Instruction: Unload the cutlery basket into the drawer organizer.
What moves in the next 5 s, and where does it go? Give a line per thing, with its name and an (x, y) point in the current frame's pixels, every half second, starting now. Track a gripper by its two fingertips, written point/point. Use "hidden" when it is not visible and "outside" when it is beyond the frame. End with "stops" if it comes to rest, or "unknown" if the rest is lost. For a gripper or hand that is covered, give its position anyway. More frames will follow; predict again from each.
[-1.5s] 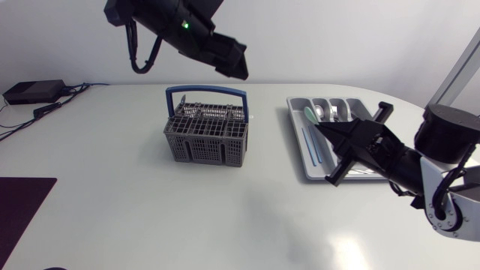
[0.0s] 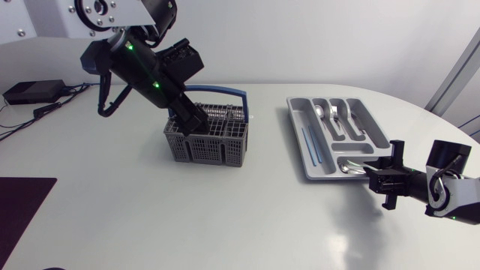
light green plastic spoon: (371, 173) (373, 177) (375, 181) (375, 182) (375, 182) (375, 183) (375, 183) (375, 183) (373, 177) (369, 167) (365, 157)
robot's left gripper: (189, 116)/(208, 140) (193, 116)/(211, 140) (194, 116)/(213, 141) (194, 117)/(213, 141) (194, 116)/(212, 141) (192, 115)/(210, 139) (190, 115)/(208, 140) (190, 115)/(208, 140) (190, 115)/(208, 139) (190, 115)/(207, 139) (180, 120)/(197, 146)
robot's right gripper: (364, 170)/(364, 164) (366, 179)/(369, 155) (364, 178)/(370, 153) (374, 164)/(385, 140) (381, 186)/(388, 165) (379, 199)/(383, 185) (378, 196)/(382, 184) (375, 195)/(378, 186) (376, 191)/(377, 189) (384, 179)/(385, 177) (369, 164)/(369, 162)

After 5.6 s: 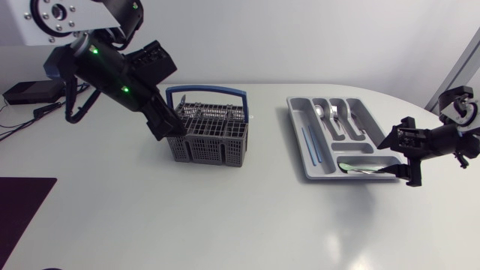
small metal fork: (182, 112) (182, 112) (182, 112) (191, 113) (201, 113) (210, 114) (222, 116) (241, 123) stops
grey cutlery basket with blue handle: (208, 130) (208, 130) (208, 130) (208, 135) (209, 141) (210, 144) stops
robot's left gripper: (168, 116)/(185, 142) (150, 144)/(167, 167) (161, 151)/(167, 157) (164, 150)/(165, 151) (168, 138)/(169, 139) (171, 133)/(172, 135) (182, 125)/(183, 126) (190, 123)/(191, 124) (181, 128)/(183, 130) (180, 140)/(183, 144) (179, 140)/(183, 148)
robot's right gripper: (377, 173)/(376, 151) (313, 129)/(321, 106) (262, 103)/(265, 100) (239, 106)/(240, 105) (231, 140)/(231, 139) (263, 130)/(263, 129) (242, 156)/(242, 155) (254, 149)/(254, 149) (253, 118)/(257, 111) (252, 120)/(255, 106) (248, 111)/(248, 97)

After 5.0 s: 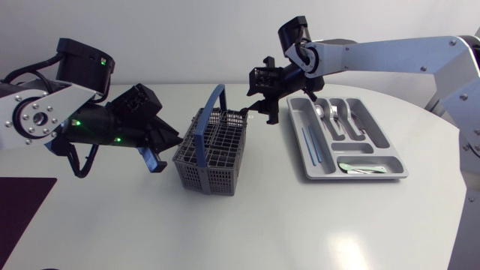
small metal fork: (241, 123) (241, 123) (241, 123) (241, 119) (247, 85) (295, 118) (344, 143) (374, 155) (377, 156) stops
robot's left gripper: (179, 140)/(183, 148) (178, 145)/(182, 153) (177, 146)/(181, 154) (175, 147)/(179, 156) (170, 148)/(174, 156) (168, 154)/(173, 163) (170, 157)/(174, 166) (173, 157)/(177, 166) (176, 162)/(180, 171) (180, 166)/(184, 174) (185, 166)/(188, 174)
robot's right gripper: (248, 111)/(248, 97) (244, 118)/(242, 107) (245, 112)/(244, 110) (244, 105)/(244, 105) (250, 69)/(250, 69) (294, 93)/(294, 93) (348, 136)/(348, 136) (369, 148)/(369, 148) (371, 143)/(371, 143) (373, 143)/(373, 143) (371, 149)/(371, 149)

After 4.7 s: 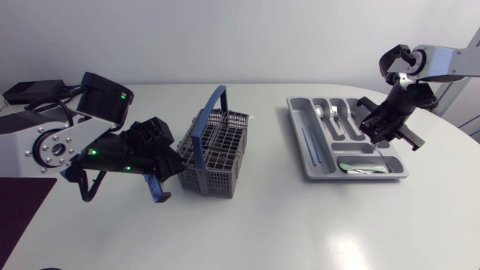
small metal fork: (379, 155) (378, 154) (376, 153) (376, 153) (375, 161) (371, 170) stops
robot's left gripper: (183, 167)/(186, 175) (185, 165)/(189, 173) (186, 163)/(189, 171) (186, 162)/(190, 170) (188, 162)/(192, 170) (189, 162)/(192, 171) (186, 165)/(190, 173) (173, 179)/(176, 186) (174, 175)/(177, 181) (162, 158)/(166, 163) (167, 146)/(171, 151)
robot's right gripper: (373, 145)/(373, 145) (369, 149)/(369, 149) (368, 145)/(368, 145) (369, 140)/(369, 140) (369, 157)/(367, 156) (352, 162)/(337, 145) (289, 108)/(290, 87) (249, 104)/(249, 103) (243, 123)/(243, 123) (253, 142)/(253, 142) (259, 153)/(259, 153)

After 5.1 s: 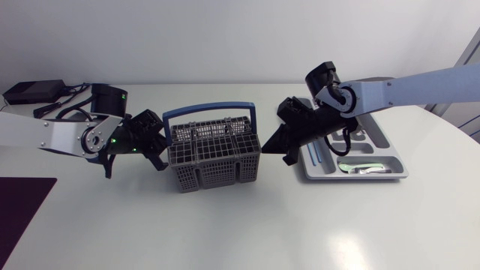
robot's left gripper: (168, 144)/(171, 149) (174, 139)/(178, 144) (167, 138)/(170, 142) (169, 137)/(173, 142) (167, 135)/(171, 140) (168, 139)/(172, 144) (166, 134)/(170, 140) (153, 133)/(159, 139) (142, 124)/(161, 139) (125, 117)/(153, 132) (98, 112)/(132, 124)
robot's right gripper: (260, 153)/(260, 153) (261, 153)/(261, 153) (256, 159)/(256, 159) (257, 156)/(257, 156) (257, 136)/(257, 136) (249, 145)/(249, 145) (257, 127)/(257, 127) (270, 117)/(270, 117) (294, 116)/(311, 101) (319, 115)/(351, 99) (354, 107)/(395, 95)

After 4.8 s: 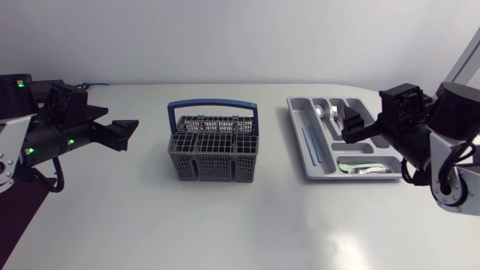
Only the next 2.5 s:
robot's left gripper: (111, 115)/(142, 128) (85, 112)/(122, 124) (66, 113)/(108, 124) (54, 121)/(99, 131) (47, 136)/(93, 142) (56, 157)/(100, 161)
robot's right gripper: (341, 108)/(379, 95) (375, 109)/(421, 99) (401, 115)/(456, 108) (410, 127)/(470, 121) (411, 140)/(471, 135) (390, 156)/(439, 153)

